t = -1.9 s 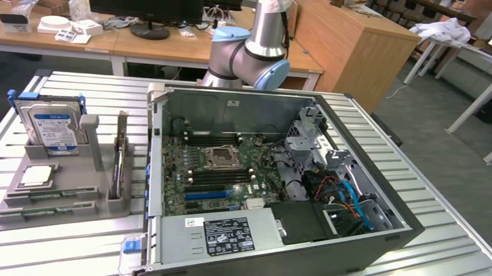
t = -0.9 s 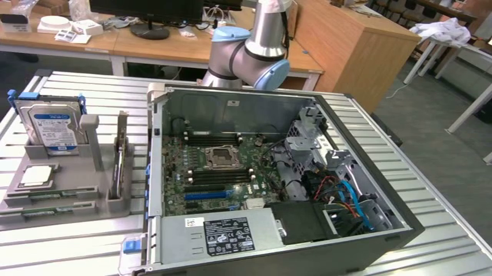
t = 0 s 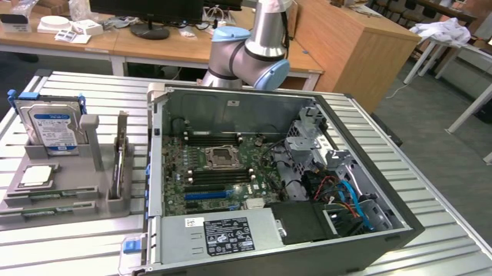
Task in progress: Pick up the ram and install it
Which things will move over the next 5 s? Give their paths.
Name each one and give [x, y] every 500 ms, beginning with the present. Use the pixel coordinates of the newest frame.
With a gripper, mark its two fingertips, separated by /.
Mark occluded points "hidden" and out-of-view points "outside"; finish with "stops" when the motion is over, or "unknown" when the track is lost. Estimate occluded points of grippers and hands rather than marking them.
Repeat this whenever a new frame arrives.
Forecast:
gripper: outside outside outside outside outside outside outside outside [0, 28]/outside [2, 32]/outside [3, 37]/outside

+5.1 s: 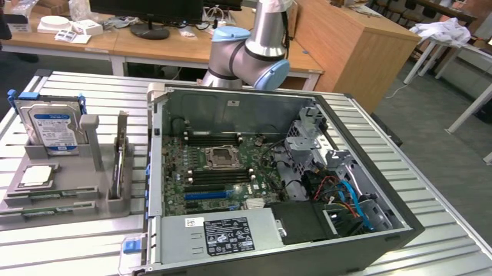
gripper: [4, 37]/outside [5, 42]/outside [7, 46]/outside [9, 51]/[1, 61] [11, 55]/[3, 65] [13, 61]/[5, 71] [15, 66]/[7, 76] [17, 72]/[9, 82] [18, 77]/[11, 87] [20, 82]/[14, 92] [22, 87]/[15, 97]

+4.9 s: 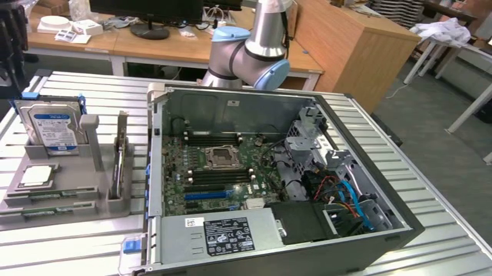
gripper: [22, 86]/[15, 96] [23, 91]/[17, 101] [25, 95]/[19, 106] [27, 100]/[21, 111] [28, 104]/[22, 115] [30, 108]/[24, 119] [31, 112]/[26, 123] [33, 116]/[27, 128] [34, 120]/[29, 132] [35, 124]/[30, 136] [37, 128]/[32, 139]

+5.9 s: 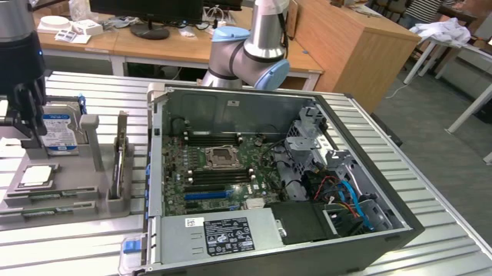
gripper: [39, 134]/[34, 146] [40, 138]/[36, 149] [41, 140]/[37, 152] [42, 143]/[38, 155] [43, 146]/[39, 157] [44, 148]/[40, 159] [45, 150]/[40, 161] [45, 152]/[41, 163] [46, 154]/[42, 165] [47, 156]/[43, 167] [48, 158]/[44, 169]

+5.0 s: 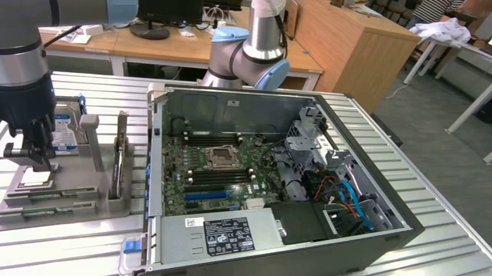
gripper: [48, 158]/[44, 169] [48, 160]/[44, 171] [49, 161]/[45, 173] [49, 163]/[46, 174] [50, 164]/[46, 176] [50, 165]/[46, 176] [50, 165]/[46, 176] [49, 167]/[45, 179] [48, 170]/[44, 182] [47, 172]/[43, 184] [46, 174]/[42, 186]

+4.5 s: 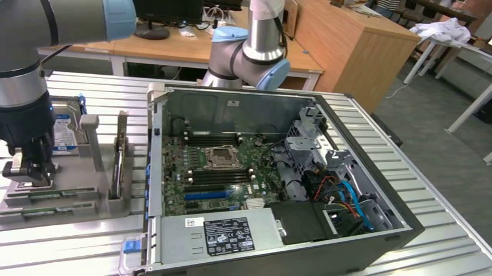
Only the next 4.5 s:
gripper: [47, 172]/[43, 184] [46, 174]/[42, 186] [45, 175]/[41, 187] [44, 178]/[40, 190] [43, 181]/[38, 194] [42, 183]/[37, 196] [42, 183]/[37, 196] [42, 184]/[37, 197] [43, 186]/[38, 199] [43, 188]/[39, 201]

